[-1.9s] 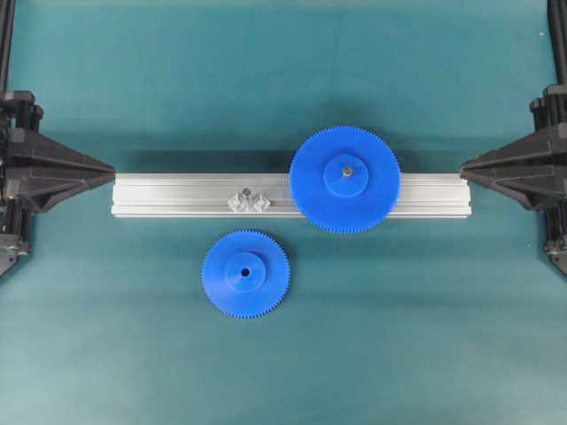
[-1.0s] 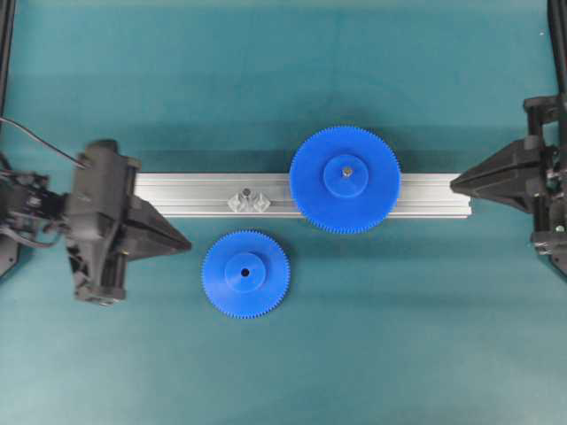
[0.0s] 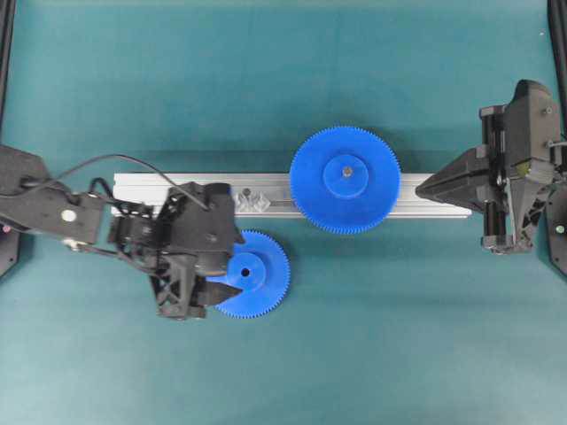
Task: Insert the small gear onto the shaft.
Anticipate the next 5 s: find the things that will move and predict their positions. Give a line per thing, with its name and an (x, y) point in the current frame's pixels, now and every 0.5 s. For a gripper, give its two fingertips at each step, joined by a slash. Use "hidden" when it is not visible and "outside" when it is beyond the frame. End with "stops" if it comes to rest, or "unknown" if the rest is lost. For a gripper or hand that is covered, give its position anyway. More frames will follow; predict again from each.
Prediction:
small blue gear: (245, 274) (245, 274) (245, 274) (245, 274) (245, 274) (245, 274) (254, 273) (260, 261) (252, 210) (246, 192) (248, 193)
robot's left gripper: (254, 242)/(248, 300) (260, 249)/(255, 305) (257, 251)/(252, 306) (262, 248)/(258, 303) (262, 247)/(258, 301) (254, 254)/(251, 297) (264, 253)/(261, 297) (271, 239)/(269, 286) (264, 186)/(263, 235) (258, 169)/(256, 216) (261, 175)/(258, 221)
robot's right gripper: (422, 187)/(422, 184) (423, 187)/(423, 183) (424, 187)/(424, 184) (425, 188)/(425, 185) (427, 188)/(427, 185) (431, 188)/(431, 184) (431, 188)/(431, 184) (436, 185)/(436, 182) (441, 185)/(441, 181) stops

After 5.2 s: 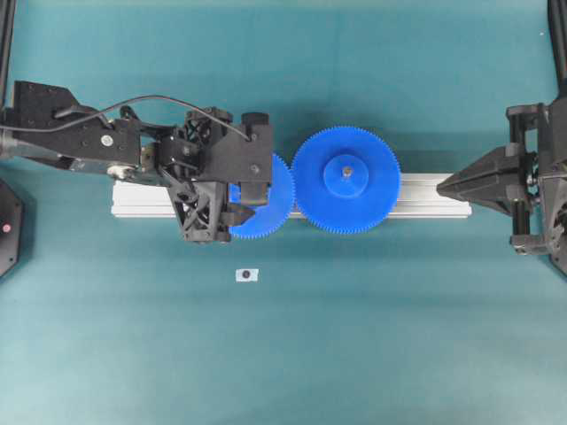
robot's left gripper: (261, 175)/(258, 221) (256, 171)/(253, 227) (254, 170)/(251, 225) (245, 169)/(241, 225) (241, 167)/(238, 223) (261, 156)/(259, 213) (260, 158)/(261, 214) (255, 129)/(258, 184) (262, 123)/(266, 179) (252, 110)/(256, 171) (227, 140)/(226, 202)
robot's right gripper: (443, 185)/(443, 181) (443, 186)/(443, 182) (443, 185)/(443, 182) (445, 184)/(445, 180) (445, 184)/(445, 180) (446, 184)/(446, 180) (449, 183)/(450, 180) (450, 184)/(450, 180) (450, 184)/(450, 180) (451, 183)/(451, 180) (459, 184)/(459, 180)

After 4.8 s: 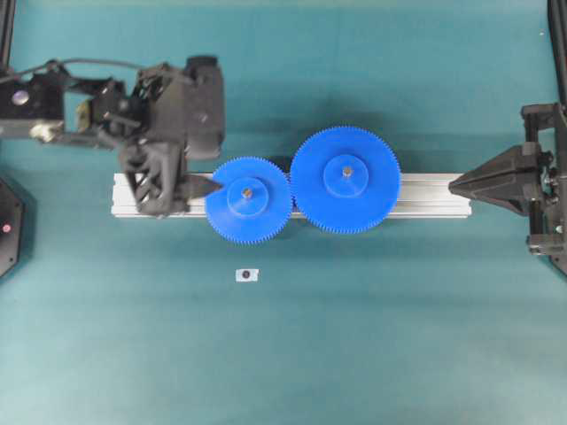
robot's left gripper: (235, 129)/(235, 190) (214, 144)/(214, 206) (177, 151)/(174, 216) (141, 159)/(138, 209) (115, 164)/(112, 212) (113, 166)/(110, 213) (110, 165)/(107, 213) (104, 166)/(101, 214) (97, 171)/(94, 218) (94, 177)/(91, 223) (93, 184)/(89, 228)
robot's right gripper: (455, 183)/(455, 180) (466, 184)/(466, 181) (474, 186)/(474, 182) (480, 185)/(480, 182) (484, 188)/(484, 185) (486, 188)/(486, 185) (490, 174)/(490, 170) (489, 178)/(489, 175) (487, 180)/(487, 177) (488, 187)/(488, 184) (488, 191)/(488, 188)

